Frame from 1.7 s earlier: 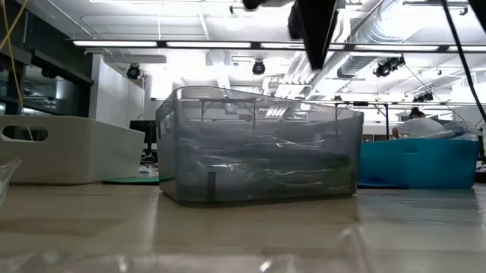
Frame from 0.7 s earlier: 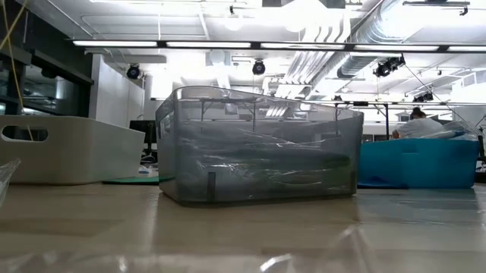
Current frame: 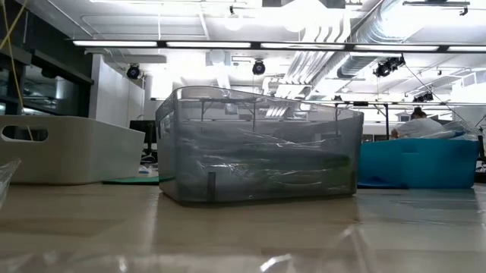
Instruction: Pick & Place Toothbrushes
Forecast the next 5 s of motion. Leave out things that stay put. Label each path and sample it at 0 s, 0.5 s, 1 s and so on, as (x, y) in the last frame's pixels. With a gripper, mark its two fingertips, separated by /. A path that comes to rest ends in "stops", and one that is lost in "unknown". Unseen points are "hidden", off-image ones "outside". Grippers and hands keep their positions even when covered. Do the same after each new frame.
wrapped white toothbrush: hidden hidden hidden hidden (17, 9) (70, 42) (90, 62) (94, 90) (82, 114) hidden hidden
robot's left gripper: outside outside outside outside outside (73, 67)/(72, 67) (98, 85)/(98, 85) (85, 102)/(84, 102) (83, 123)/(76, 122) (94, 118)/(71, 114) (111, 77)/(111, 77)

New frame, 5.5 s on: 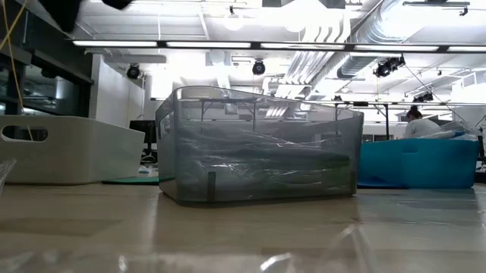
wrapped green toothbrush: (5, 176) (5, 176) (5, 176) (5, 176) (6, 156) (33, 125) (158, 69) (237, 50) (245, 88) (253, 126) (254, 133)
robot's left gripper: (71, 33)/(71, 33) outside outside outside outside outside (175, 33)/(175, 32) (262, 44)/(262, 44) (255, 97)/(254, 94) (230, 92)/(223, 85) (72, 60)/(17, 47)

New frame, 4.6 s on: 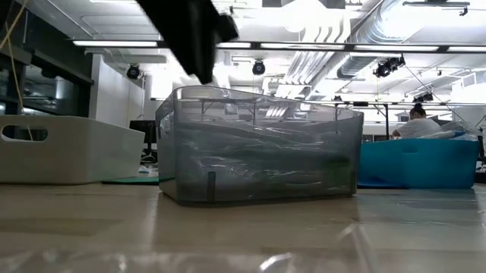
wrapped pink toothbrush: (159, 265) (159, 265) (159, 265) (157, 267) (112, 223) (67, 126) (46, 36) hidden hidden hidden hidden
robot's left gripper: (205, 84)/(193, 77) (32, 61)/outside outside outside outside outside (29, 56)/(29, 56) (51, 117)/(52, 117) (45, 119)/(49, 120) (55, 109)/(65, 109) (108, 90)/(109, 88)

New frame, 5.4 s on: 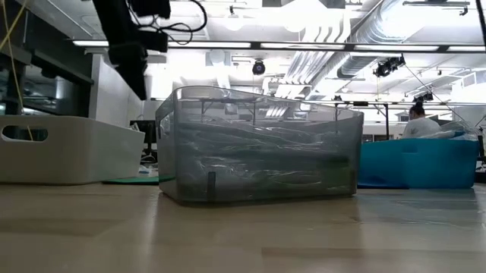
robot's left gripper: (144, 98)/(144, 99) (133, 108)/(130, 108) (116, 126)/(112, 127) (112, 136)/(109, 136) (134, 144)/(133, 146) (159, 148)/(156, 153) (165, 161)/(160, 166) (163, 165)/(159, 169) (161, 167)/(160, 167) (167, 152)/(167, 152) (213, 93)/(213, 93)
robot's right gripper: outside (221, 9)/(227, 21) (220, 60)/(223, 70) (236, 71)/(236, 79) (266, 74)/(265, 80) (274, 79)/(273, 84) (274, 82)/(274, 87) (275, 88)/(275, 92) (275, 89)/(277, 94) (285, 71)/(286, 76) (283, 52)/(283, 56)

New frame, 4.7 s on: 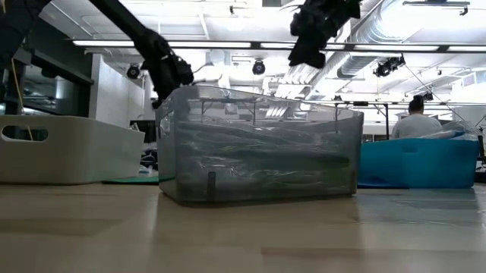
wrapped grey toothbrush: hidden (218, 83) (241, 52) (247, 50) (252, 47) (258, 43) (292, 50) (345, 69) (371, 96) (396, 124) hidden
robot's left gripper: (181, 136)/(181, 136) (226, 64)/(226, 64) (243, 28)/(243, 28) (252, 15)/(252, 15) (255, 12)/(255, 12) (256, 15)/(256, 12) (256, 17)/(255, 12) (253, 31)/(253, 26) (247, 48)/(243, 44) stops
robot's right gripper: (288, 60)/(289, 65) (279, 52)/(280, 56) (261, 34)/(263, 37) (245, 39)/(250, 45) (250, 51)/(251, 52) (253, 53)/(254, 53) (287, 59)/(288, 60) (349, 77)/(351, 78) (397, 95)/(398, 96) (415, 134)/(416, 134) (404, 141)/(406, 142)

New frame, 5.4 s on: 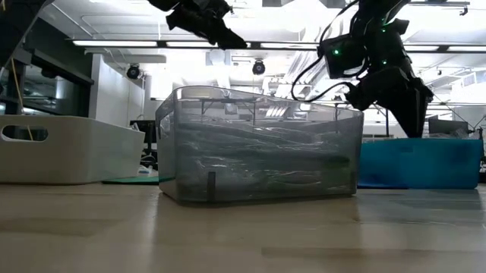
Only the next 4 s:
robot's left gripper: (246, 44)/(242, 40) (245, 34)/(241, 29) (223, 42)/(217, 36) (159, 66)/(152, 59) (130, 121)/(125, 118) (105, 144)/(107, 141) (110, 146)/(112, 144) (140, 145)/(131, 145) (153, 154)/(141, 156)
robot's right gripper: (415, 139)/(419, 140) (417, 134)/(422, 135) (385, 92)/(390, 96) (338, 51)/(340, 58) (341, 45)/(342, 52) (337, 42)/(339, 50) stops

